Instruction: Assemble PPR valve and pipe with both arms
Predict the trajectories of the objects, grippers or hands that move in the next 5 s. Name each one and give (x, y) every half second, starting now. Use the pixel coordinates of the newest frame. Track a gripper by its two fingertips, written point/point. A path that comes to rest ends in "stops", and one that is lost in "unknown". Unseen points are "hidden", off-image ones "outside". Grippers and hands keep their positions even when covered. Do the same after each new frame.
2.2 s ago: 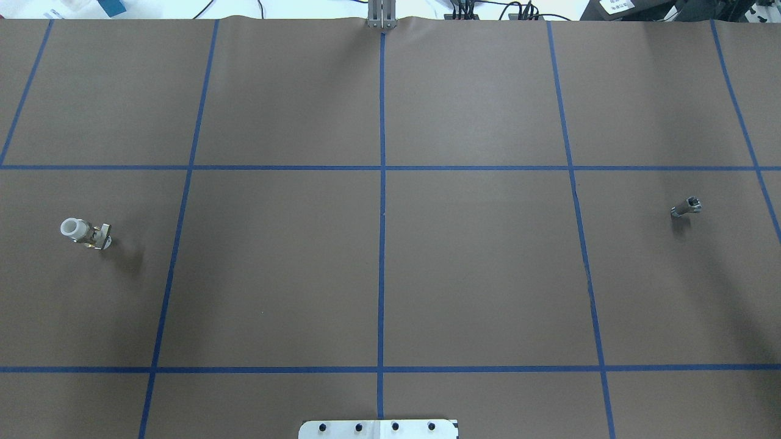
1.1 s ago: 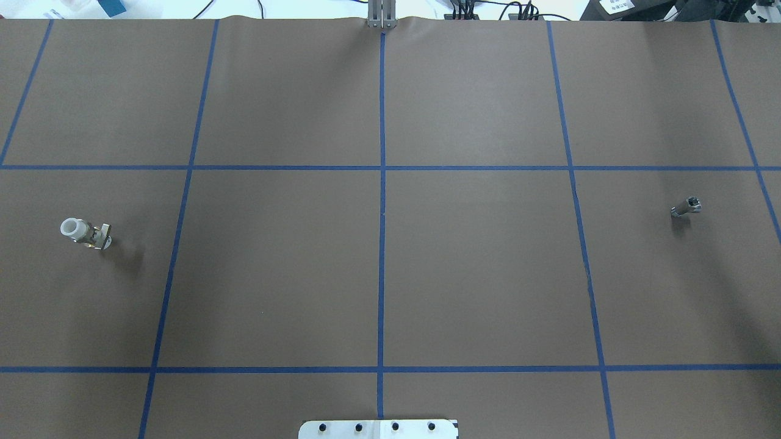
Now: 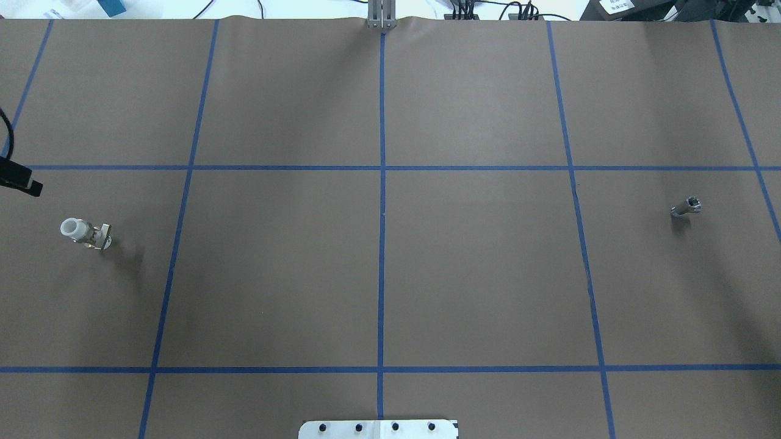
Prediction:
white PPR valve: (88, 234) (88, 234) (88, 234) (88, 234) (88, 234) (89, 234) (99, 229) (109, 225) (154, 215) (253, 194) (330, 180)
robot's left gripper: outside/(38, 192) (32, 193)/(80, 197) (47, 204)/(94, 209) (46, 212)/(92, 217) (50, 219)/(94, 223) (59, 222)/(91, 225) (65, 224)/(86, 226) (72, 223)/(90, 225) (127, 192)/(146, 192) (236, 183)/(255, 182) (322, 167)/(341, 164)

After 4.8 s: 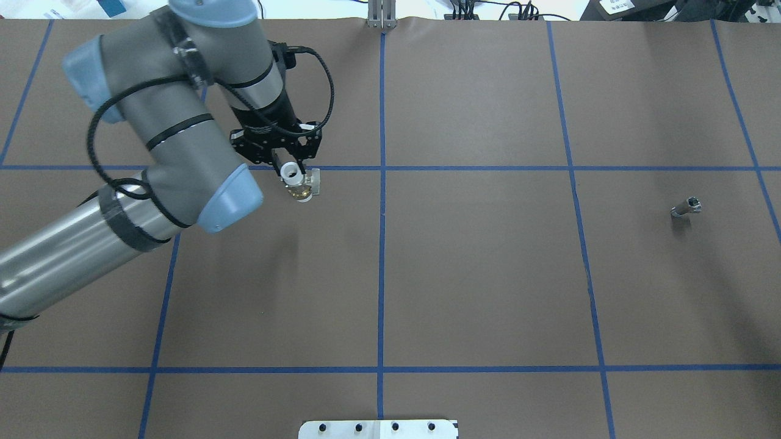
white PPR valve: (300, 182) (362, 178) (381, 181) (385, 186) (386, 191) (386, 194) stops
robot's left gripper: (282, 171)/(302, 170) (349, 168)/(367, 165) (368, 171)/(386, 168) (370, 177)/(388, 174) (370, 180)/(387, 178) (370, 185)/(388, 182) (370, 187)/(388, 184) (370, 187)/(388, 185) (370, 190)/(390, 187) (367, 189)/(395, 186) (333, 191)/(382, 184)

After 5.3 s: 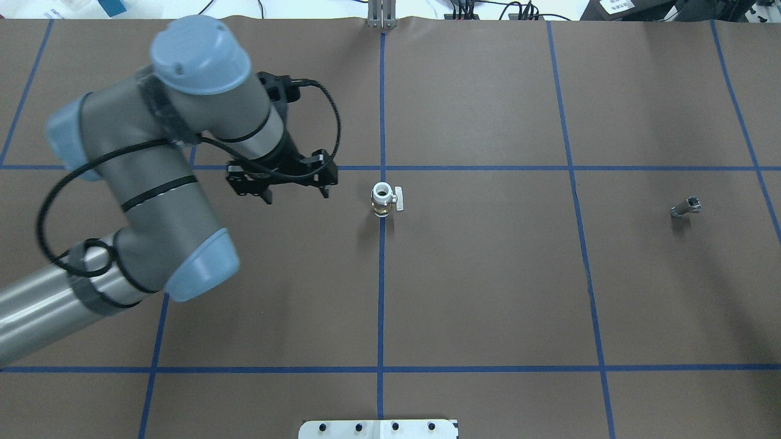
robot's left gripper: (274, 198)/(325, 192) (166, 195)/(218, 199) (97, 187)/(148, 197) (85, 185)/(137, 196) stops
robot's right gripper: outside (768, 204)/outside (741, 212)/outside (713, 211)/(759, 206) (672, 202)/(715, 196) (670, 203)/(711, 197) (670, 204)/(708, 199) (670, 203)/(704, 199) (672, 204)/(704, 200) (679, 205)/(695, 203) (676, 200)/(688, 198)

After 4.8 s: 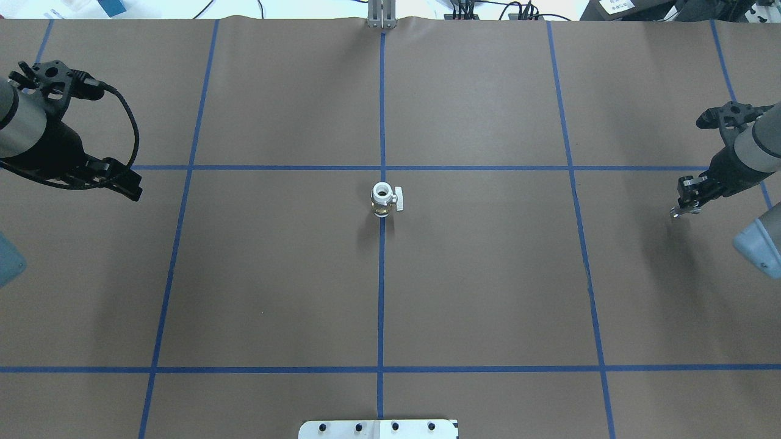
small metal pipe fitting: (685, 209) (661, 187) (610, 154) (519, 155) (433, 170) (388, 180) hidden hidden hidden hidden hidden
robot's right gripper: (680, 205)/(693, 203) (660, 186)/(673, 185) (606, 151)/(620, 151) (513, 148)/(527, 150) (414, 168)/(429, 170) (372, 184)/(387, 186) stops

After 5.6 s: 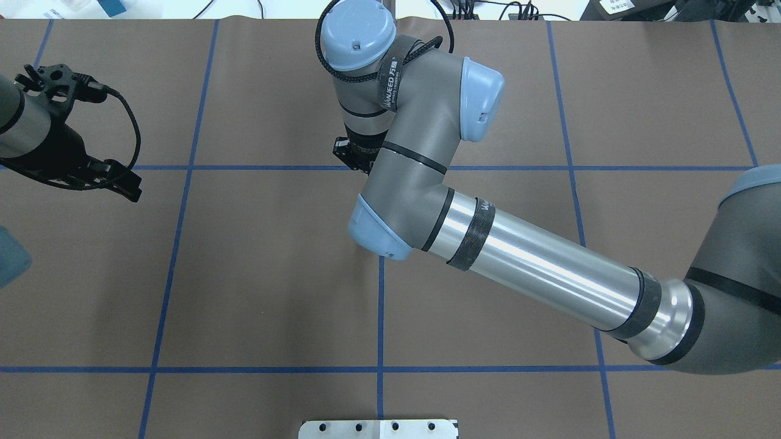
robot's left gripper: (85, 185)/(136, 196) (85, 185)/(136, 196) (85, 185)/(136, 196) (85, 185)/(136, 196) (84, 185)/(136, 196) (84, 185)/(136, 196) (85, 185)/(136, 196) (75, 179)/(126, 190) (15, 164)/(67, 180) outside outside
robot's right gripper: (374, 180)/(388, 181) (373, 180)/(387, 181) (373, 180)/(387, 181) (372, 183)/(386, 185) (373, 184)/(387, 186) (364, 182)/(398, 185) (353, 174)/(402, 179) (398, 159)/(450, 168) (533, 169)/(586, 172) (684, 163)/(738, 157) outside

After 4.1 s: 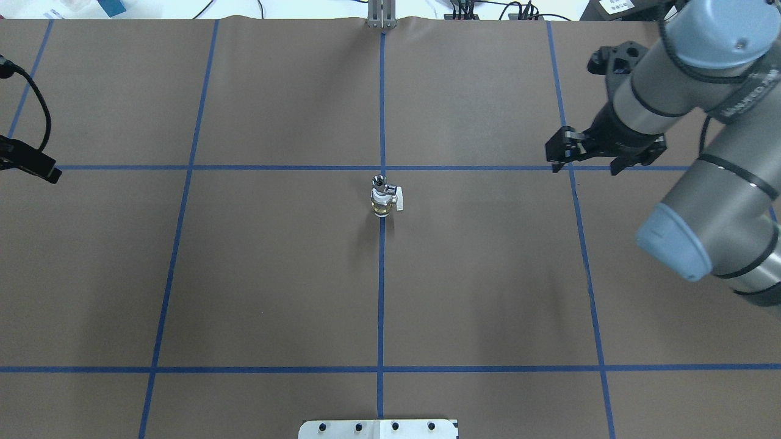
robot's left gripper: (1, 161)/(53, 178) outside outside outside outside outside outside outside outside outside outside
robot's right gripper: (555, 169)/(608, 170) (706, 163)/(759, 156) outside outside outside outside outside outside outside stops

